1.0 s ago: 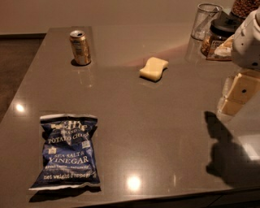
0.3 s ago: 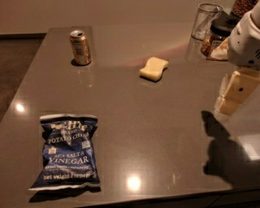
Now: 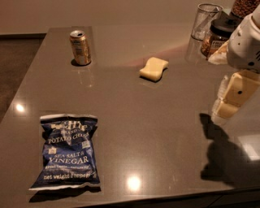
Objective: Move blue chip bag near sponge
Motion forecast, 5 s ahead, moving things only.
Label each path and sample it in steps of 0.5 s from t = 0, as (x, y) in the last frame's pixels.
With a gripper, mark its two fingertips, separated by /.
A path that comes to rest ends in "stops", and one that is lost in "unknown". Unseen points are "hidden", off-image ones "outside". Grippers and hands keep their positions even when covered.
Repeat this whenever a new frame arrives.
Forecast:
blue chip bag: (67, 153) (67, 153) (67, 153) (67, 153) (67, 153) (67, 153) (67, 153) (67, 153) (67, 153) (67, 150) (69, 138)
robot gripper with tan fingers: (217, 122)/(209, 60) (198, 146)/(188, 72) (167, 170)/(158, 83) (106, 181)/(108, 88) (97, 176)/(99, 87) (81, 168)/(85, 93) (70, 167)/(76, 101) (68, 168)/(73, 108) (67, 172)/(71, 117) (68, 159)/(71, 126) (71, 139)/(73, 120)

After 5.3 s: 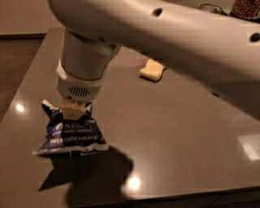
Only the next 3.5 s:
blue chip bag: (71, 130) (78, 115) (83, 109) (88, 104) (97, 90) (112, 76) (124, 64) (127, 74)
robot gripper with tan fingers: (73, 125)/(74, 115) (80, 111)/(82, 102) (86, 105)/(88, 97) (91, 100)/(93, 92) (100, 87)/(103, 79) (114, 73)/(116, 66) (126, 60)/(129, 54) (125, 58)/(134, 43)

